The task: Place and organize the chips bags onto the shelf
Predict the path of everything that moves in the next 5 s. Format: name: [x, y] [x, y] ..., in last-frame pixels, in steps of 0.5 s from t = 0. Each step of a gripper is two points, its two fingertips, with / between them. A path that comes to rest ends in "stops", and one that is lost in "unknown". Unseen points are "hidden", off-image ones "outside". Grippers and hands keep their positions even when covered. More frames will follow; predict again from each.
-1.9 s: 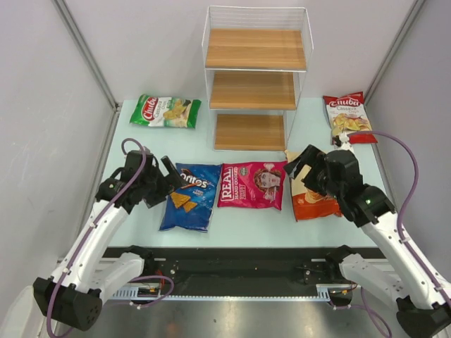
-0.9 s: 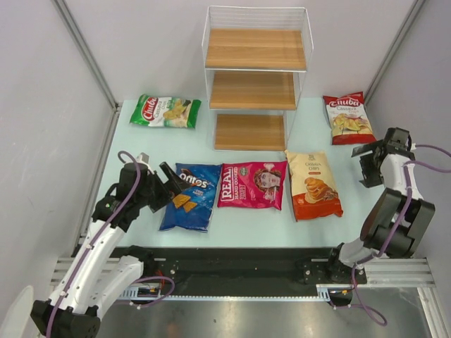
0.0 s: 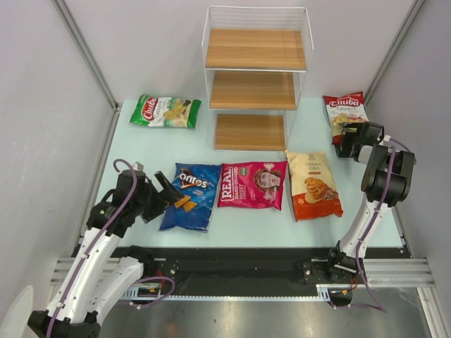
red and white Chuba chips bag: [349, 119] [347, 120] [339, 130] [337, 139] [320, 153] [296, 177] [286, 176] [281, 175] [280, 178] [279, 181] [278, 183]
robot's left gripper: [163, 210]/[182, 195] [160, 213]/[180, 199] [160, 209]/[179, 195] [167, 198]/[186, 186] [184, 186]/[202, 176] [214, 190]/[230, 180] [236, 180]/[253, 171] [263, 189]/[280, 184] [277, 183]/[278, 183] stops
robot's right gripper: [340, 125]/[337, 145] [346, 122]/[342, 139] [339, 148]/[339, 148] [347, 146]/[347, 146] [336, 161]/[336, 161] [305, 193]/[305, 193] [281, 201]/[281, 201] [276, 197]/[276, 197] [277, 198]/[277, 198] [280, 197]/[286, 219] [286, 197]/[288, 219]

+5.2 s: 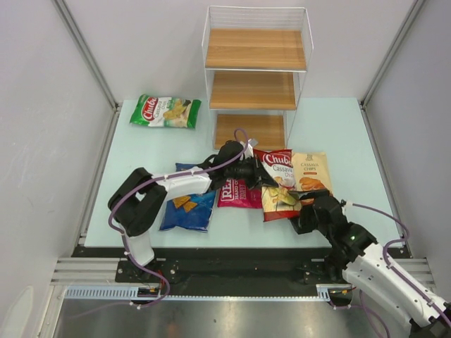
red and white Chuba chips bag: [278, 184] [273, 185] [272, 185] [271, 185] [268, 178] [269, 176] [270, 174] [270, 170] [269, 166] [270, 162] [265, 157]
robot's left gripper: [278, 185]/[278, 185] [275, 191]/[275, 191] [274, 188]/[274, 188] [273, 188]/[273, 188] [271, 178]/[271, 178] [272, 175]/[272, 175] [273, 174]/[273, 174] [274, 171]/[274, 171] [270, 172]/[270, 172] [258, 177]/[265, 169] [213, 170]/[223, 161]
robot's right gripper: [290, 193]/[289, 215] [279, 189]/[279, 211] [275, 189]/[274, 211] [273, 190]/[273, 211] [258, 194]/[260, 217] [266, 193]/[268, 215] [271, 192]/[272, 214] [275, 180]/[272, 201] [281, 181]/[280, 185] [283, 182]/[283, 182] [283, 167]/[283, 167]

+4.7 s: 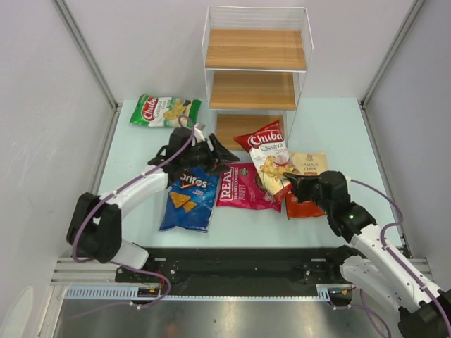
red and white Chuba chips bag: [270, 160] [261, 155] [253, 137] [265, 91] [275, 57] [280, 45] stops
robot's left gripper: [231, 168]/[239, 159] [197, 173]/[208, 163] [179, 190]/[191, 179] [179, 192]/[191, 181] [178, 194]/[190, 183] [177, 196]/[189, 185] [178, 195]/[190, 184] [179, 195]/[191, 185] [179, 195]/[192, 185] [178, 190]/[194, 179] [207, 178]/[224, 172]
robot's right gripper: [284, 176]/[284, 176] [277, 167]/[277, 167] [276, 139]/[276, 139] [292, 102]/[292, 102] [295, 66]/[295, 66] [296, 57]/[296, 57] [295, 44]/[295, 44] [297, 39]/[295, 54] [295, 54]/[292, 72] [322, 104]/[323, 121] [297, 171]/[312, 184]

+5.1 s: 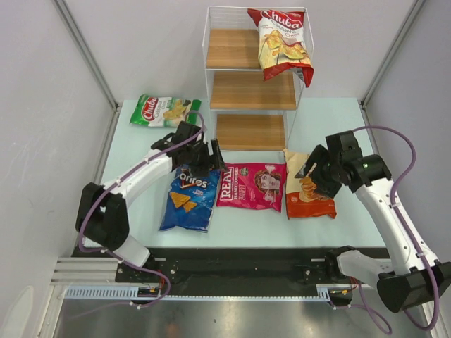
cream and orange cassava chips bag: [309, 184] [309, 184] [309, 184] [309, 184] [309, 184] [315, 185] [312, 188] [309, 189] [305, 192] [302, 193] [301, 191]
robot's left gripper: [209, 175]/[227, 170] [257, 167]/[273, 165] [280, 184]/[296, 185] [283, 187]/[299, 191] [283, 183]/[300, 187] [295, 190]/[309, 193] [301, 198]/[301, 198] [293, 197]/[293, 197] [287, 199]/[287, 199] stops
robot's right gripper: [298, 176]/[315, 190] [318, 185]/[331, 203] [310, 200]/[323, 218] [306, 211]/[318, 229] [304, 213]/[315, 229] [301, 213]/[314, 229] [306, 208]/[319, 226] [309, 223]/[320, 244] [310, 213]/[318, 233] [303, 202]/[309, 222] [298, 195]/[303, 212]

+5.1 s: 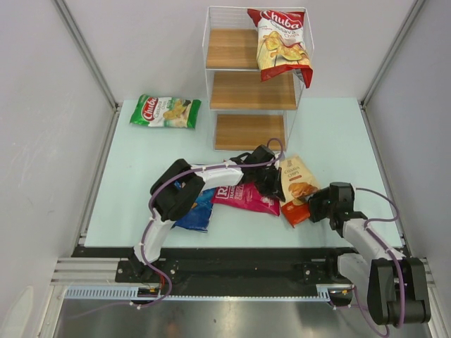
cream and orange cassava chips bag: [300, 191] [302, 188] [298, 165] [275, 126] [244, 79] [230, 41] [249, 27] [243, 27] [234, 39] stops
robot's left gripper: [285, 201]/[285, 201] [277, 194]/[286, 195] [236, 172]/[246, 171] [209, 175]/[219, 171] [196, 174]/[206, 169] [194, 174]/[204, 169] [190, 177]/[200, 172] [188, 187]/[198, 182] [187, 193]/[197, 188] stops
robot's right gripper: [300, 198]/[303, 208] [307, 196]/[307, 196] [311, 172]/[311, 172] [288, 135]/[288, 135] [245, 102]/[245, 102] [243, 40]/[243, 40] [258, 17]/[258, 17] [241, 25]/[241, 25] [229, 31]/[236, 37] [224, 44]/[231, 50] [230, 41]/[230, 41]

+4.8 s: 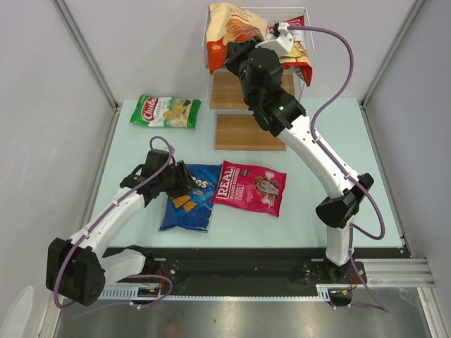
pink REAL chips bag: [249, 188] [249, 188] [249, 188] [249, 188] [249, 188] [249, 188] [249, 188] [249, 188] [255, 189] [260, 189] [260, 194]
robot's left gripper: [189, 191]/[198, 187] [188, 192]/[197, 187] [189, 192]/[198, 188] [186, 193]/[199, 187] [184, 186]/[201, 178] [200, 173]/[216, 168] [223, 179]/[240, 177] [218, 178]/[236, 177] [226, 185]/[242, 184] [238, 190]/[239, 190] [236, 191]/[236, 191]
robot's right gripper: [231, 44]/[231, 44] [225, 48]/[226, 49] [217, 65]/[223, 70] [212, 77]/[222, 86] [221, 104]/[232, 112] [255, 163]/[275, 168] [272, 199]/[292, 203] [280, 202]/[299, 208] [286, 200]/[304, 208] [295, 196]/[314, 205] [290, 190]/[307, 199]

